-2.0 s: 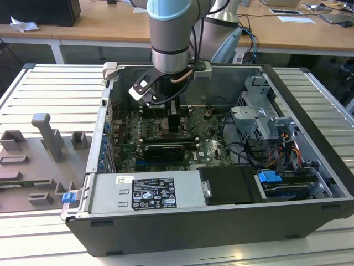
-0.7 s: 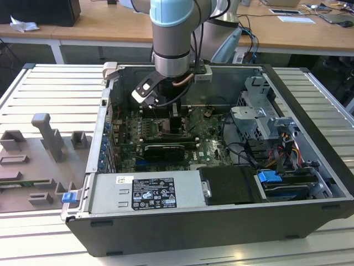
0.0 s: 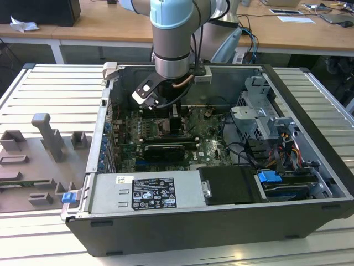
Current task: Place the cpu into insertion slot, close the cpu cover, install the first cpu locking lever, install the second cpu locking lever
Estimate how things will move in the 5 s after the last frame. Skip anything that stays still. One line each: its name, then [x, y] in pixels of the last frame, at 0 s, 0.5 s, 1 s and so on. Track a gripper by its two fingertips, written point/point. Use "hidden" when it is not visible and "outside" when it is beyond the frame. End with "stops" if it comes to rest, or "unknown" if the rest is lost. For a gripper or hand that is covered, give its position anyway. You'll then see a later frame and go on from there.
gripper: [175, 134]/[174, 123] [175, 134]/[174, 123] [175, 135]/[174, 124] [175, 135]/[174, 124] [175, 136]/[174, 122] [175, 135]/[174, 122] [175, 133]/[174, 120] [175, 131]/[174, 123] [175, 127]/[175, 127] stops

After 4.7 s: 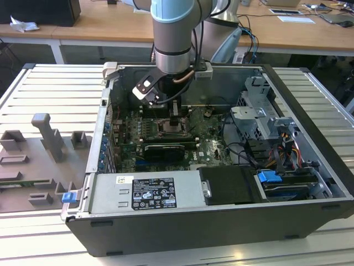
gripper: [175, 126]/[175, 126] [175, 125]/[175, 125] [175, 124]/[175, 124] [175, 123]/[175, 123] [175, 122]/[175, 121] [177, 121]/[177, 121] [178, 121]/[178, 121] [178, 121]/[178, 121] [179, 120]/[179, 119] [179, 116]/[179, 116] [182, 116]/[182, 115]

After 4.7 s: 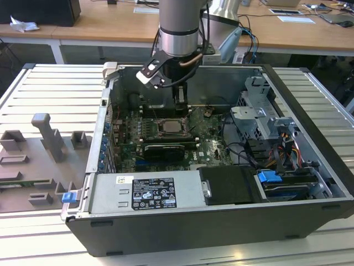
gripper: [180, 116]/[180, 116] [183, 114]/[183, 114] [186, 114]/[186, 114] [187, 110]/[187, 110] [193, 110]/[193, 109] [198, 110]/[198, 110] [203, 111]/[203, 111] [207, 112]/[207, 112] [208, 115]/[208, 115] [206, 115]/[206, 115] [205, 115]/[204, 115]

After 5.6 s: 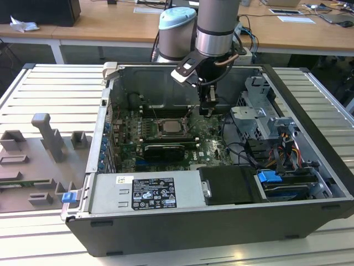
metal CPU socket cover: [191, 118] [190, 117] [188, 117] [186, 117] [184, 116] [178, 121] [173, 126] stops
gripper: [203, 115]/[203, 115] [202, 115]/[201, 115] [199, 115]/[199, 115] [196, 116]/[196, 115] [193, 116]/[193, 116] [187, 117]/[187, 117] [184, 119]/[184, 119] [184, 120]/[184, 120] [182, 120]/[182, 120] [180, 120]/[180, 120] [178, 120]/[178, 120]

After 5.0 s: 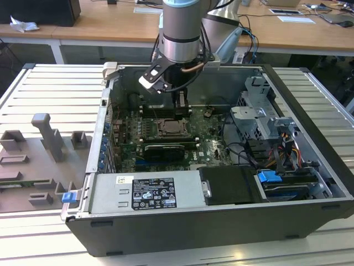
gripper: [178, 120]/[178, 120] [176, 120]/[176, 120] [173, 121]/[173, 120] [173, 121]/[173, 120] [173, 120]/[173, 120] [173, 120]/[173, 120] [173, 120]/[173, 120] [174, 118]/[174, 118] [174, 117]/[174, 117] stops

